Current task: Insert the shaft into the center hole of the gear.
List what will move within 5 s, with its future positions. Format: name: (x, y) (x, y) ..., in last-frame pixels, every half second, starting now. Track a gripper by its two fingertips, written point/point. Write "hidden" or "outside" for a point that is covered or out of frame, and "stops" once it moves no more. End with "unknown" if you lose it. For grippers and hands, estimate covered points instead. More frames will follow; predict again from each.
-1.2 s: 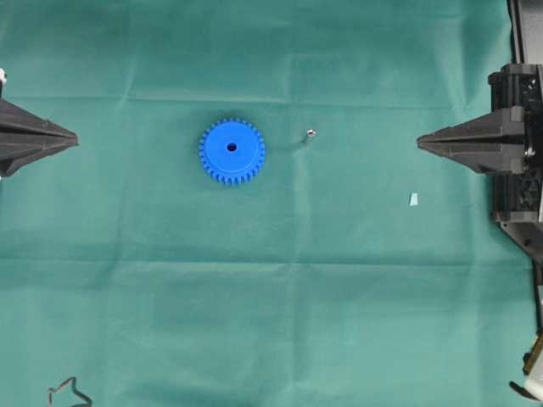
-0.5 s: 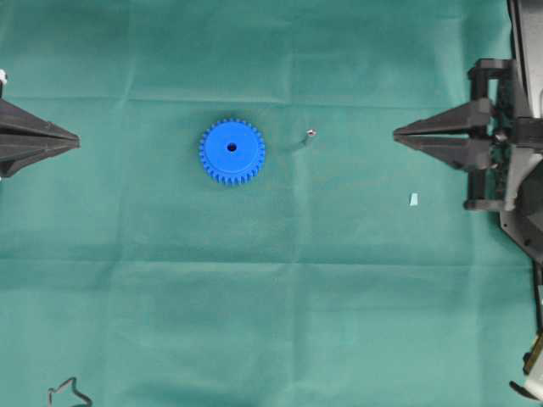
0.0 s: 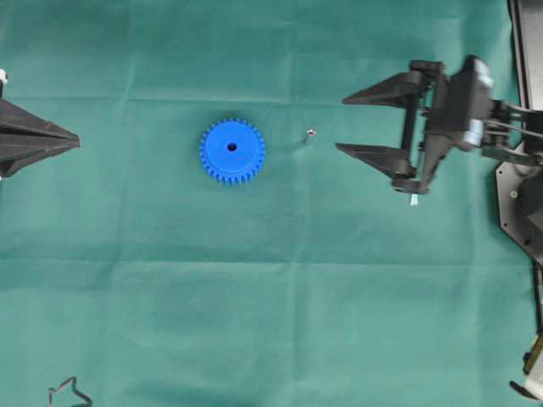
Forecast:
small metal shaft: (310, 137) (310, 137) (310, 136) (310, 134) (310, 131) (309, 127) (282, 129) (244, 135) (229, 138) stops
robot's right gripper: (337, 147)/(346, 97) (305, 150)/(318, 108) (303, 150)/(316, 111) (308, 138)/(312, 125) (309, 137)/(312, 129) (311, 128)/(314, 119) (288, 129)/(290, 120) (230, 141)/(232, 131) (228, 146)/(230, 136) (226, 138)/(228, 128) (226, 138)/(228, 129)

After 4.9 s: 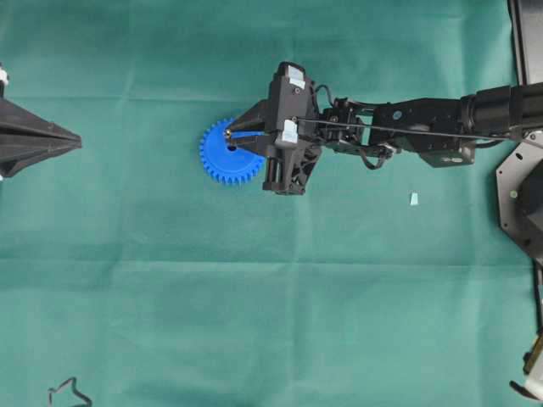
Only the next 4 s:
robot's right gripper: (226, 138)/(228, 129) (232, 132)/(234, 122) (228, 139)/(230, 130) (224, 140)/(226, 131) (227, 141)/(229, 132) (231, 141)/(233, 132) (228, 143)/(230, 134) (227, 147)/(229, 139) (225, 155)/(234, 112)

